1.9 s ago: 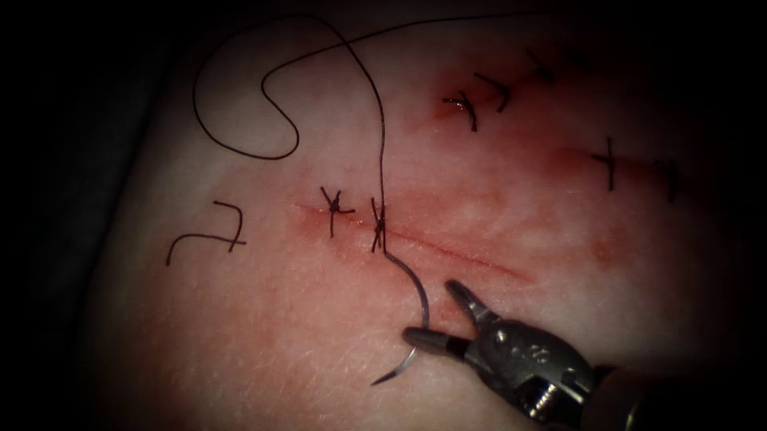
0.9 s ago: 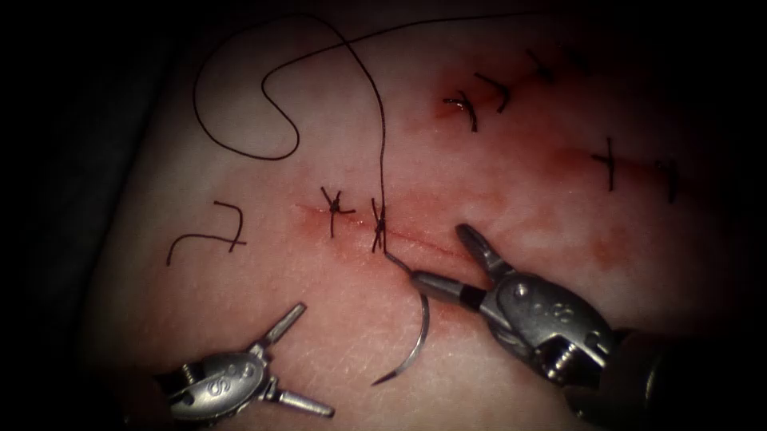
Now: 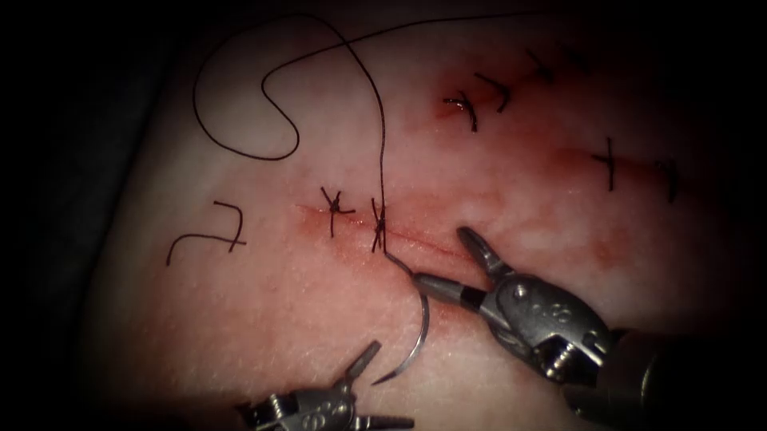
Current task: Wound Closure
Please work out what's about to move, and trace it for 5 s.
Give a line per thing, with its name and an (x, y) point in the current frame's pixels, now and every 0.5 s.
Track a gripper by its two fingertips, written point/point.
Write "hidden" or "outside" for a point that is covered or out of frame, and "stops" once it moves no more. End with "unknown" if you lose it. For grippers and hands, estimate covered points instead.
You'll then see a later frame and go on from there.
curved suture needle: (417, 320) (435, 321) (410, 265) (398, 243) (399, 250) (401, 255) (409, 245) (449, 229) (478, 224) (468, 233) (459, 231)
black suture thread: (319, 92) (334, 89) (320, 77) (313, 71) (319, 71) (324, 72) (336, 68) (354, 62) (363, 60) (358, 62) (352, 63)
left gripper: (379, 344)/(413, 424) (415, 364)/(419, 377) (387, 314)/(393, 328) (374, 283)/(386, 292) (373, 287)/(384, 301) (372, 291)/(382, 307) (338, 275)/(378, 331) (332, 273)/(369, 345) (370, 261)/(388, 339) (395, 233)/(419, 334) (388, 247)/(409, 327)
right gripper: (415, 280)/(461, 229) (412, 283)/(459, 233) (413, 292)/(464, 242) (383, 275)/(436, 231) (370, 254)/(425, 213) (367, 229)/(411, 201) (392, 195)/(411, 184) (424, 179)/(435, 163) (443, 180)/(446, 161) (431, 189)/(433, 169) (423, 185)/(425, 166)

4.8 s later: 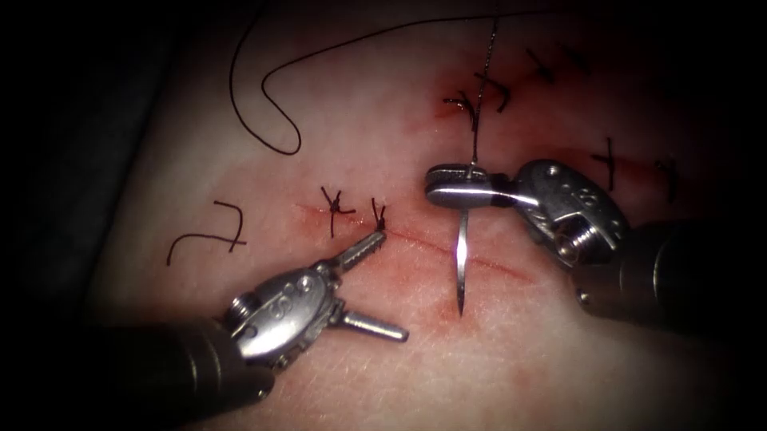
curved suture needle: (464, 238) (451, 220) (452, 188) (442, 170) (438, 168) (436, 177) (424, 209) (414, 251) (406, 266) (397, 282) (395, 284)
black suture thread: (356, 62) (347, 63) (349, 61) (337, 67) (327, 79) (319, 96) (307, 132) (301, 184) (296, 199) (291, 214) (290, 216)
left gripper: (382, 236)/(406, 336) (397, 263)/(413, 312) (407, 265)/(422, 301) (407, 280)/(423, 315) (406, 290)/(421, 326) (404, 295)/(419, 332) (392, 301)/(407, 339) (366, 306)/(381, 341) (365, 306)/(377, 333) (363, 305)/(373, 326) (366, 305)/(375, 324)
right gripper: (427, 192)/(429, 172) (417, 176)/(420, 155) (421, 147)/(428, 125) (411, 138)/(418, 116) (407, 141)/(413, 119) (403, 150)/(409, 128) (394, 184)/(400, 165) (387, 230)/(393, 214) (379, 248)/(385, 233) (372, 267)/(377, 251) (370, 271)/(375, 255)

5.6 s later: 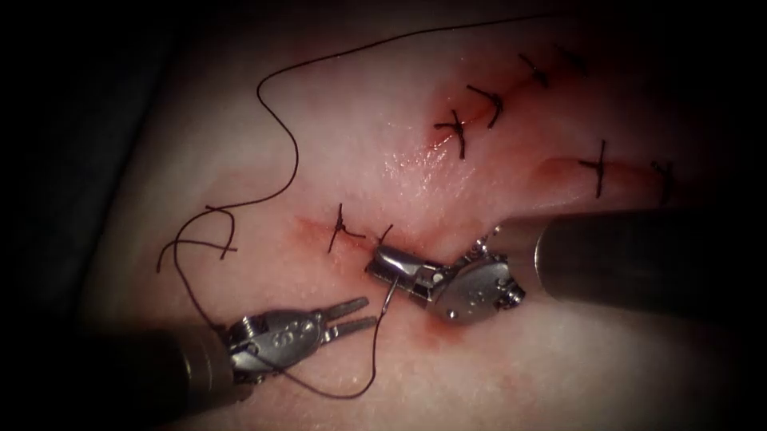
curved suture needle: (395, 280) (411, 268) (426, 255) (432, 232) (423, 210) (421, 203) (424, 199) (429, 198) (422, 212) (401, 233) (375, 244)
black suture thread: (290, 211) (300, 196) (310, 181) (317, 132) (319, 107) (316, 87) (318, 74) (331, 67) (334, 67) (321, 75) (303, 83)
left gripper: (367, 300)/(376, 321) (378, 295)/(387, 315) (389, 290)/(397, 309) (393, 288)/(401, 307) (392, 292)/(400, 312) (393, 303)/(402, 321) (401, 310)/(410, 326) (410, 302)/(419, 318) (409, 294)/(416, 310) (402, 302)/(408, 317) (394, 304)/(400, 320)
right gripper: (367, 266)/(376, 250) (383, 256)/(392, 240) (399, 246)/(408, 230) (405, 215)/(416, 196) (391, 184)/(402, 163) (388, 162)/(402, 145) (395, 147)/(411, 133) (406, 139)/(425, 127) (402, 148)/(425, 136) (382, 176)/(405, 163) (354, 196)/(374, 183)

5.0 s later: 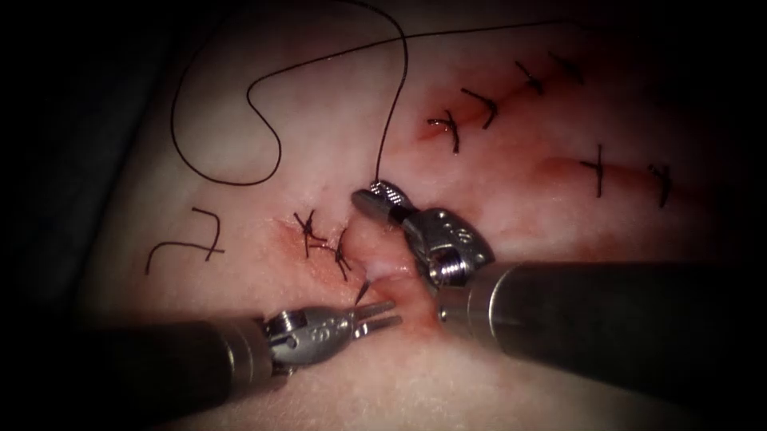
curved suture needle: (375, 244) (370, 256) (365, 267) (376, 263) (412, 236) (416, 233) (418, 230) stops
black suture thread: (303, 83) (294, 96) (284, 108) (295, 104) (337, 75) (338, 74) (347, 72) (379, 70) (370, 68) stops
left gripper: (394, 304)/(400, 320) (363, 296)/(370, 321) (333, 288)/(340, 322) (328, 277)/(332, 327) (363, 262)/(355, 335) (405, 266)/(393, 320) (414, 262)/(408, 295) (405, 279)/(402, 291) (394, 311)/(389, 323) (389, 297)/(380, 345) (379, 314)/(364, 393)
right gripper: (354, 196)/(374, 183) (349, 215)/(364, 197) (344, 233)/(355, 212) (365, 235)/(370, 209) (423, 213)/(422, 181) (437, 229)/(441, 195) (436, 235)/(442, 201) (425, 241)/(430, 208) (430, 245)/(437, 211) (442, 218)/(459, 183) (416, 166)/(434, 150)

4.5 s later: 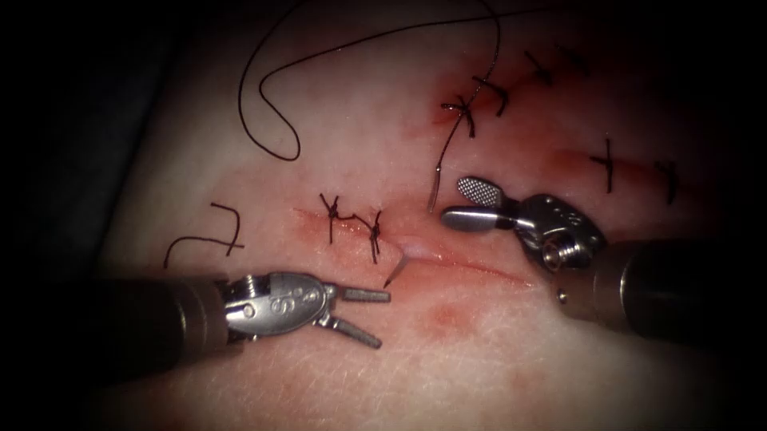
curved suture needle: (419, 227) (419, 227) (413, 217) (402, 254) (408, 249) (408, 250) (407, 257) (406, 300) (395, 233) (383, 166) (376, 131)
black suture thread: (366, 68) (366, 68) (366, 66) (358, 76) (367, 76) (377, 75) (382, 77) (349, 96) (355, 98) (361, 101) (365, 105)
left gripper: (389, 297)/(380, 345) (379, 314)/(364, 393) (349, 303)/(340, 378) (359, 289)/(350, 355) (371, 290)/(358, 343) (395, 273)/(384, 315) (404, 273)/(400, 291) (405, 311)/(398, 328) (398, 248)/(394, 268) (391, 184)/(389, 207) (387, 154)/(386, 180)
right gripper: (442, 218)/(459, 183) (416, 166)/(434, 150) (411, 162)/(422, 152) (398, 208)/(412, 195) (418, 212)/(433, 185) (462, 208)/(473, 181) (452, 220)/(464, 193) (441, 232)/(453, 205) (441, 238)/(453, 210) (441, 243)/(453, 215) (444, 250)/(456, 222)

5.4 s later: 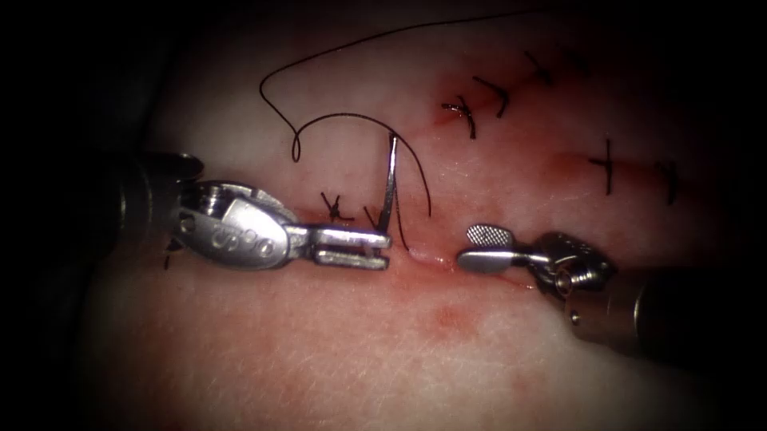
curved suture needle: (385, 205) (400, 259) (400, 261) (406, 263) (409, 268) (411, 271) (429, 262) (450, 251) (444, 259) (439, 258) (425, 239)
left gripper: (391, 241)/(388, 263) (409, 304)/(405, 321) (406, 308)/(404, 323) (412, 303)/(409, 320) (415, 308)/(412, 324) (400, 261)/(396, 349) (387, 258)/(386, 300) (399, 263)/(398, 273) (407, 251)/(404, 260) (406, 252)/(400, 260) (405, 262)/(397, 272)
right gripper: (457, 260)/(467, 232) (448, 247)/(458, 224) (412, 248)/(417, 226) (392, 255)/(397, 235) (388, 263)/(392, 249) (393, 256)/(396, 247) (414, 236)/(418, 227) (440, 216)/(445, 205) (433, 222)/(440, 210) (428, 219)/(436, 204) (416, 200)/(423, 183)

